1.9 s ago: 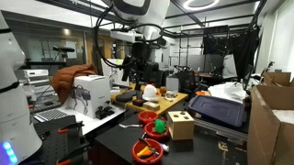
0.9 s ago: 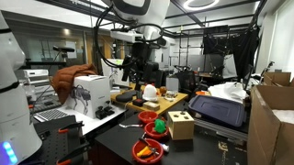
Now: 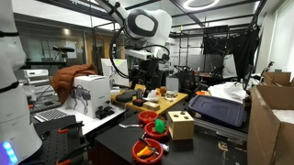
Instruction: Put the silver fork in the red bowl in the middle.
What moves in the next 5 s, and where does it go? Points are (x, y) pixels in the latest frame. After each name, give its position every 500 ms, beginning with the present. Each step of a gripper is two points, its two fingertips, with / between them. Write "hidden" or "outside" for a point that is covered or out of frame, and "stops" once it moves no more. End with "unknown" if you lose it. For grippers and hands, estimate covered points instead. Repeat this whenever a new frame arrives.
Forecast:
gripper: (145, 98)/(133, 90) (153, 101)/(143, 95) (151, 107)/(142, 102) (149, 113)/(140, 109) (147, 117)/(138, 112) (143, 116)/(135, 111) (139, 119)/(134, 115) (139, 123)/(135, 118) (134, 125)/(132, 120) (132, 125)/(130, 119) (132, 129)/(130, 122)

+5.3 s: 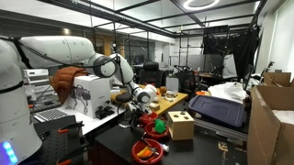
silver fork: (130, 126) (130, 126) (130, 125) (128, 122) (126, 115) (127, 109) (132, 109) (140, 110) (143, 111) (147, 112) (150, 118)
gripper: (131, 130)/(130, 123) (131, 128)/(130, 125) (131, 126)/(131, 126) (129, 124)/(129, 123) (127, 116)/(126, 115) (123, 108)/(123, 107) (136, 110)/(135, 109) (143, 109)/(142, 109) (145, 110)/(144, 110) (148, 111)/(147, 110) (151, 117)/(150, 116)

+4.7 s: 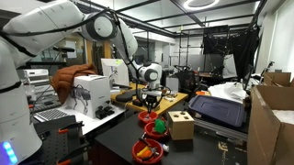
silver fork: (149, 115) (151, 121) (152, 124) stops
gripper: (150, 113)/(149, 113) (151, 118)/(150, 118) (153, 121)/(152, 121) (154, 125)/(153, 125) (154, 126)/(153, 126) (152, 125)/(151, 125) (151, 124)/(150, 124) (154, 125)/(153, 125) (154, 125)/(153, 125) (154, 124)/(151, 125) (157, 124)/(147, 125)

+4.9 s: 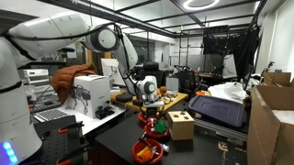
gripper: (157, 124)/(148, 125) (158, 123)/(146, 123) (151, 119)/(140, 118) (145, 114)/(134, 111) (140, 111)/(130, 107) (136, 112)/(127, 107) (138, 108)/(131, 104) (136, 103)/(130, 101) (137, 92)/(131, 91) (135, 82)/(130, 81) (129, 74)/(125, 74)

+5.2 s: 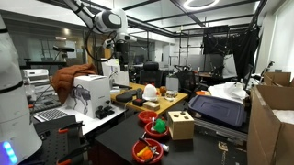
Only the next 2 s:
gripper: (126, 72)/(123, 71) (120, 66)/(118, 66) (116, 65)/(114, 65) (116, 64)/(112, 65) (120, 60)/(113, 62)

